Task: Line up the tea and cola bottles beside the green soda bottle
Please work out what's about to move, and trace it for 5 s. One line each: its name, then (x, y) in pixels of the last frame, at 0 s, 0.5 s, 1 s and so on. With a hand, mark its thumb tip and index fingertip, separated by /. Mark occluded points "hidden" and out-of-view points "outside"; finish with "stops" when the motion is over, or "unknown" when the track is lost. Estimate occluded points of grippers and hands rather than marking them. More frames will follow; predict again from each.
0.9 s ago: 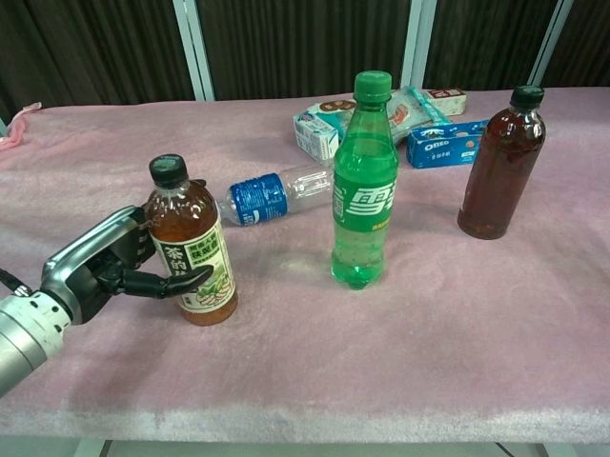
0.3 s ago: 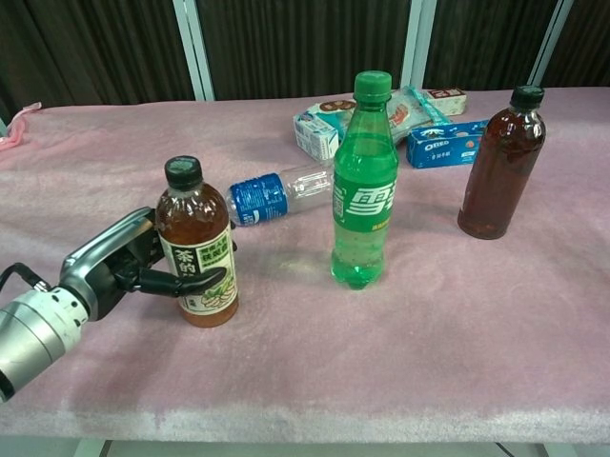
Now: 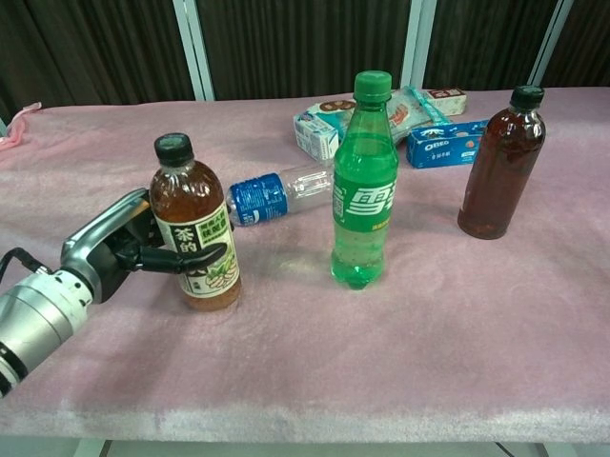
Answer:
tea bottle with green and white label: (195, 226) (270, 186) (294, 200) (295, 213) (293, 214) (292, 216) (287, 216) stops
left robot hand: (227, 248)/(222, 197) (304, 209)/(294, 162) (324, 223)/(315, 178) (325, 234)/(317, 190) (323, 237)/(315, 192) (321, 239)/(303, 175) (299, 241)/(282, 153) (122, 239)/(122, 133) outside outside outside
right robot hand: outside outside outside outside outside outside outside outside outside (567, 146)/(562, 85) (486, 170)/(484, 129)

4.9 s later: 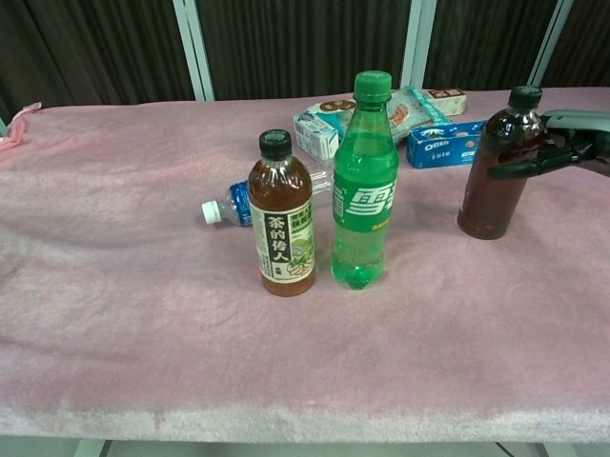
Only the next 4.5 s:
dark brown drink bottle: (501, 165) (501, 166) (478, 180) (456, 193) (444, 204) (443, 210) (445, 212) stops
right robot hand: (489, 172)/(484, 127) (474, 163)/(484, 136) (449, 182)/(457, 151) (426, 200)/(433, 165) (413, 208)/(421, 173) (415, 215)/(411, 159) (435, 202)/(419, 124) (457, 182)/(441, 102) outside outside

